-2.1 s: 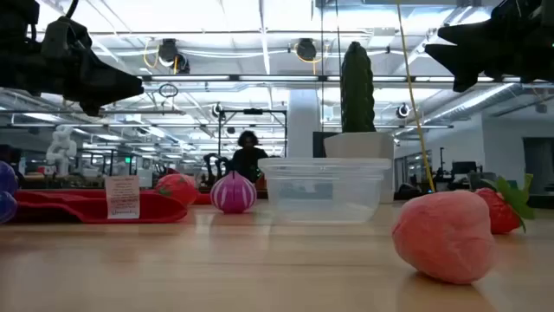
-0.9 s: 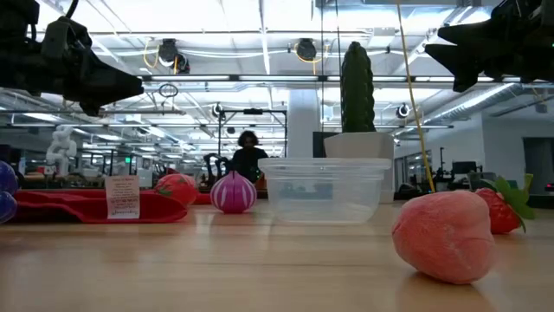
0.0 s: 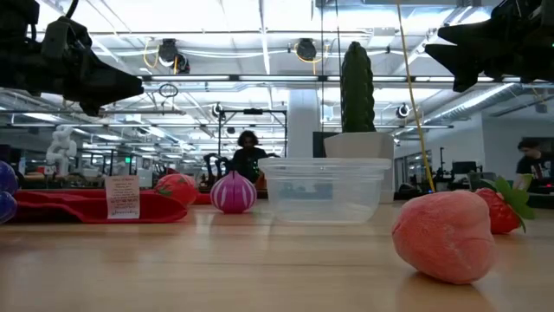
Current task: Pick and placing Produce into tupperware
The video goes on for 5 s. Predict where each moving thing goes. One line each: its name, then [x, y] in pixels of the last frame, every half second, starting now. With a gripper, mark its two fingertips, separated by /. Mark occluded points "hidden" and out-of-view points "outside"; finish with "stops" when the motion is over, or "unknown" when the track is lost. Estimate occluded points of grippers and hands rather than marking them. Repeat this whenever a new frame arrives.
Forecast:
robot's left gripper: [145, 89]/[143, 82] [145, 89]/[143, 82] [145, 89]/[143, 81] [145, 88]/[143, 81] [146, 86]/[144, 79] [146, 87]/[145, 79] [146, 71]/[145, 62] [145, 65]/[143, 56] [140, 58]/[139, 49] [153, 85]/[157, 75] [172, 108]/[179, 98]
robot's right gripper: [439, 34]/[427, 49] [439, 34]/[427, 49] [439, 34]/[427, 49] [439, 34]/[427, 49] [439, 34]/[428, 47] [440, 32]/[428, 46] [447, 5]/[434, 22] [448, 4]/[435, 22] outside/[426, 14] [443, 35]/[433, 51] [450, 46]/[441, 62]

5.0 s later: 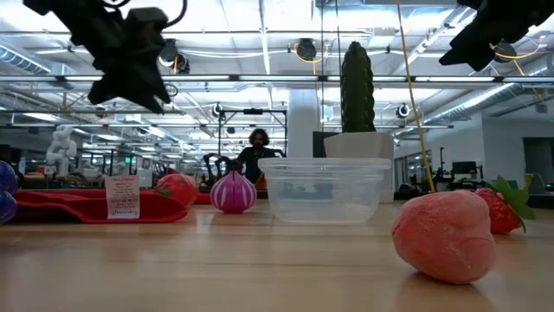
robot's left gripper: [168, 111]/[175, 101] [198, 28]/[202, 15] [147, 59]/[159, 57] [173, 88]/[184, 87] [180, 91]/[191, 90] [172, 110]/[194, 109] [161, 140]/[195, 142] [169, 167]/[202, 170] [168, 177]/[201, 179] [169, 199]/[202, 203] [172, 196]/[205, 200]

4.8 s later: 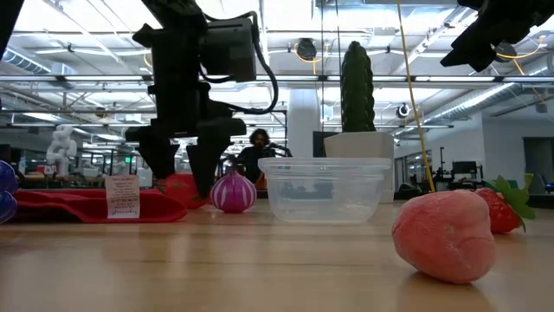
red plush tomato: [183, 191] [183, 191] [184, 191] [185, 190] [190, 175] [208, 112] [260, 56] [293, 114] [306, 152] [312, 165] [320, 177]
robot's left gripper: [172, 196]/[205, 200] [172, 196]/[204, 200] [173, 196]/[203, 200] [176, 196]/[200, 199] [178, 185]/[200, 186] [203, 123]/[220, 108] [259, 73]/[271, 52] [288, 126]/[300, 115] [297, 163]/[310, 157] [305, 172]/[318, 168] [305, 187]/[318, 187]

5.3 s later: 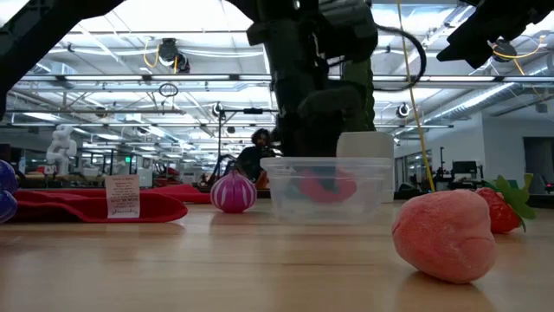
red plush tomato: [325, 185] [319, 191] [319, 191] [317, 191] [309, 191] stops
robot's left gripper: [315, 193]/[329, 193] [309, 197]/[323, 198] [309, 197]/[323, 198] [307, 197]/[323, 198] [296, 198]/[313, 199] [295, 198]/[314, 199] [296, 199]/[316, 199] [293, 199]/[319, 201] [295, 195]/[319, 195] [300, 166]/[324, 159] [245, 117]/[263, 113]

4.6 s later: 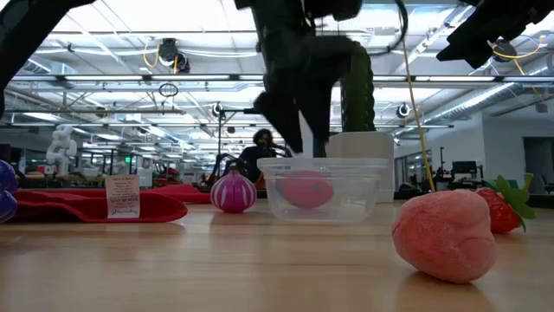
robot's left gripper: [302, 151]/[325, 140] [236, 122]/[252, 122] [199, 149]/[208, 161] [209, 142]/[207, 155] [228, 129]/[214, 147] [233, 154]/[214, 173] [244, 157]/[222, 175] [234, 163]/[215, 178] [234, 162]/[212, 178] [247, 161]/[224, 180] [244, 163]/[226, 180]
robot's right gripper: [447, 42]/[437, 58] [447, 42]/[438, 58] [447, 42]/[438, 58] [446, 40]/[438, 58] [437, 24]/[429, 44] stops

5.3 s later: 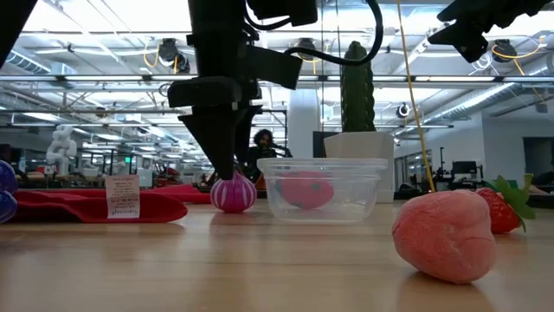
robot's left gripper: [244, 163]/[228, 180] [248, 163]/[237, 180] [235, 179]/[223, 194] [237, 185]/[227, 202] [241, 186]/[232, 202] [238, 192]/[229, 210] [241, 191]/[232, 209] [241, 191]/[232, 209] [239, 194]/[234, 205] [230, 193]/[222, 207] [238, 179]/[234, 190]

